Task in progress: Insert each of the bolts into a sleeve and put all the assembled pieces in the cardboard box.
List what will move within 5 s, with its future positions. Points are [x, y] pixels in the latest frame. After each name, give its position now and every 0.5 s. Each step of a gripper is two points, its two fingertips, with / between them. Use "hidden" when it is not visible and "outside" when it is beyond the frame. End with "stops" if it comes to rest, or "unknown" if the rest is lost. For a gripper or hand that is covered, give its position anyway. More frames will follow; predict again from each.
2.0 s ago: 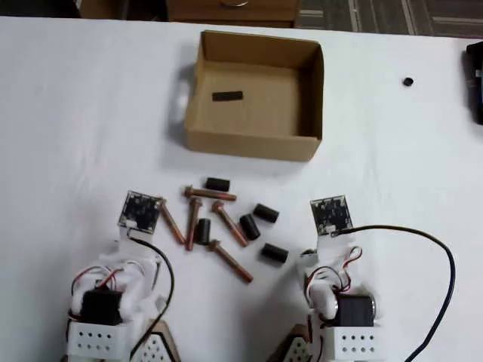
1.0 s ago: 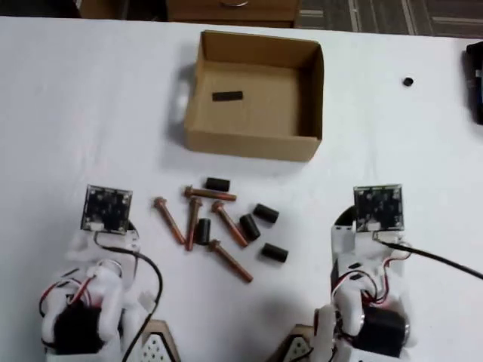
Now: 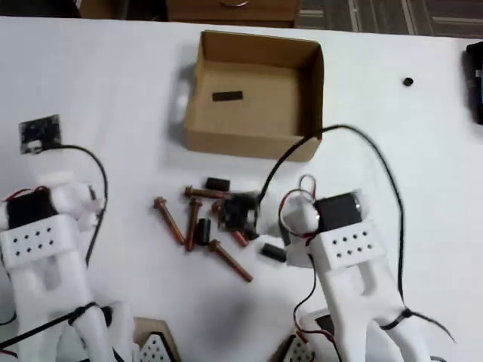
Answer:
black sleeve: [275, 253] [275, 253] hidden hidden hidden hidden hidden hidden [333, 179] [343, 176] [346, 176]
left gripper: [71, 195]/[64, 196] [53, 202]/[46, 205] [49, 204]/[42, 207] [49, 204]/[42, 207] [48, 204]/[42, 207] [48, 204]/[41, 207] [39, 201]/[32, 204] [108, 198]/[97, 204] [154, 199]/[138, 210] [175, 204]/[154, 213] [176, 210]/[155, 219]
right gripper: [285, 238]/[288, 226] [275, 253]/[280, 234] [271, 259]/[278, 238] [271, 261]/[278, 241] [271, 261]/[278, 244] [272, 259]/[277, 247] [272, 259]/[277, 247] [282, 234]/[292, 225] [326, 186]/[340, 182] [335, 180]/[351, 178] [337, 179]/[353, 177]

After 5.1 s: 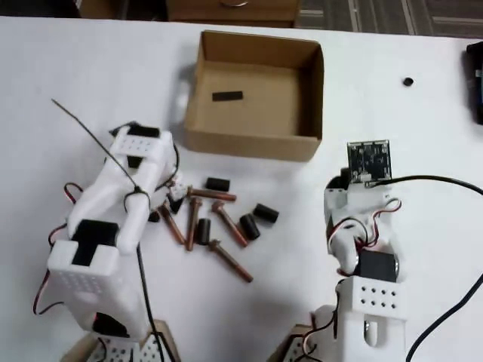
copper bolt: [170, 220] [165, 203] [159, 186] [168, 147] [184, 149] [195, 134] [203, 129] [210, 132] [214, 140] [214, 149] [218, 158]
black sleeve: [346, 176] [334, 163] [323, 149] [275, 161] [217, 194] [211, 186] [216, 175] stops
left gripper: [175, 212]/[155, 220] [169, 192]/[154, 198] [163, 173]/[152, 176] [174, 121]/[160, 122] [190, 137]/[177, 137] [202, 125]/[188, 126] [209, 121]/[195, 122] [216, 124]/[203, 125] [221, 132]/[207, 133] [220, 143]/[207, 143] [225, 151]/[211, 152]
right gripper: [337, 179]/[353, 177] [326, 166]/[343, 165] [314, 153]/[332, 153] [266, 167]/[285, 164] [209, 202]/[225, 195] [203, 195]/[221, 186] [208, 184]/[225, 176] [208, 183]/[226, 176] [208, 185]/[225, 178] [208, 183]/[225, 176] [213, 184]/[230, 175]

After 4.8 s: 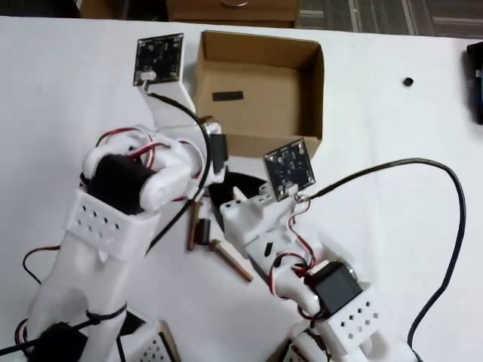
copper bolt: [214, 152] [223, 166] [226, 170] [244, 177] [257, 175] [272, 157] [292, 124] [296, 113] hidden hidden hidden
black sleeve: [218, 177] hidden hidden [248, 175] [256, 166] [262, 159] hidden hidden hidden hidden hidden
cardboard box: [256, 96] [256, 96] [256, 96] [256, 96] [256, 96] [256, 96] [256, 96] [256, 96] [261, 99] [268, 101] [272, 103]
left gripper: [221, 145]/[208, 146] [230, 161]/[217, 161] [235, 167]/[217, 166] [235, 171]/[207, 168] [197, 147]/[167, 146] [170, 146]/[142, 144] [174, 195]/[151, 190] [175, 221]/[154, 217] stops
right gripper: [211, 185]/[227, 176] [217, 182]/[233, 173] [219, 181]/[235, 174] [236, 172]/[254, 165] [247, 165]/[265, 160] [261, 149]/[278, 145] [282, 117]/[298, 114] [288, 107]/[303, 104] [291, 117]/[306, 113] [293, 114]/[311, 109] [289, 107]/[310, 98]

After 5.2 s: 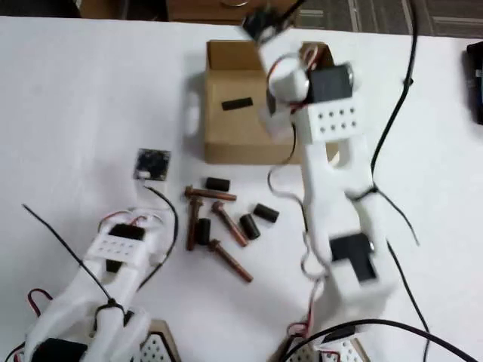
left gripper: [169, 222]/[148, 219] [128, 223]/[106, 228] [126, 222]/[105, 227] [126, 222]/[105, 227] [126, 222]/[105, 227] [126, 222]/[105, 227] [128, 222]/[107, 226] [128, 222]/[107, 226] [131, 212]/[109, 216] [140, 195]/[116, 198] [166, 180]/[140, 181]
right gripper: [285, 118]/[303, 104] [254, 207]/[265, 192] [255, 211]/[266, 195] [258, 216]/[268, 200] [261, 219]/[270, 204] [262, 220]/[269, 206] [263, 219]/[269, 207] [265, 207]/[272, 194] [282, 192]/[290, 180] [312, 173]/[323, 163] [347, 174]/[358, 164]

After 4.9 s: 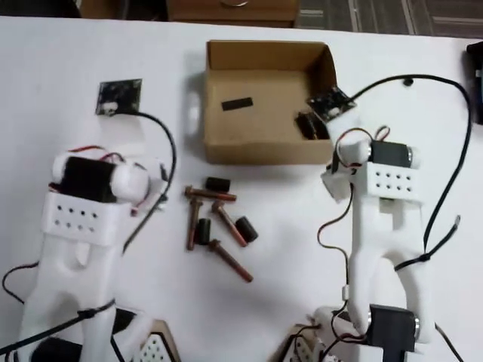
copper bolt: [193, 224] [193, 224] [193, 224] [193, 224] [193, 224] [193, 220] [192, 203] [191, 185] [182, 173] [179, 166] [183, 156]
black sleeve: hidden hidden hidden hidden hidden hidden hidden hidden [343, 162] [303, 187] [274, 218]
left gripper: [158, 179]/[131, 179] [198, 187]/[174, 185] [201, 196]/[177, 193] [203, 204]/[181, 202] [204, 212]/[184, 209] [205, 212]/[186, 209] [202, 194]/[185, 191] [199, 175]/[185, 174] [189, 163]/[176, 162] [187, 161]/[173, 160] [191, 157]/[177, 157]
right gripper: [342, 174]/[353, 164] [365, 173]/[377, 164] [366, 173]/[377, 164] [366, 173]/[377, 164] [365, 174]/[376, 165] [362, 176]/[373, 167] [358, 174]/[370, 165] [355, 171]/[366, 163] [338, 172]/[352, 164] [296, 199]/[313, 193] [266, 231]/[285, 225]

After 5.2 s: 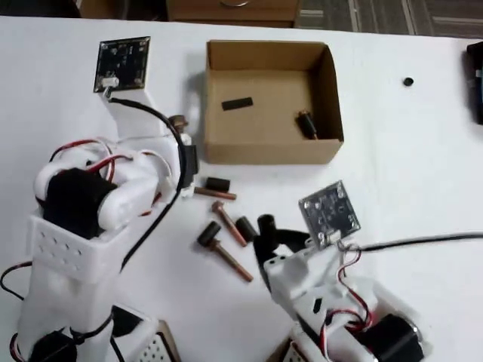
copper bolt: [183, 152] [186, 150] [197, 147] [217, 147] [220, 165] [224, 180] [229, 189] [233, 195] [235, 196] [242, 207] [248, 218]
black sleeve: [267, 228] [253, 228] [245, 228] [245, 227] [244, 225] [243, 224] [242, 224] [242, 222] [244, 217] [246, 217] [249, 213]
left gripper: [192, 155]/[177, 156] [195, 153]/[180, 154] [205, 150]/[191, 151] [224, 149]/[210, 152] [228, 168]/[214, 170] [232, 182]/[218, 185] [236, 191]/[222, 194] [240, 197]/[225, 200] [243, 197]/[228, 199] [252, 207]/[230, 201] [261, 219]/[231, 202]
right gripper: [259, 241]/[277, 235] [246, 241]/[263, 234] [238, 241]/[255, 233] [237, 240]/[255, 233] [236, 239]/[254, 231] [235, 237]/[252, 228] [234, 234]/[251, 224] [235, 230]/[251, 219] [237, 224]/[253, 213] [239, 223]/[255, 211] [241, 219]/[258, 208]

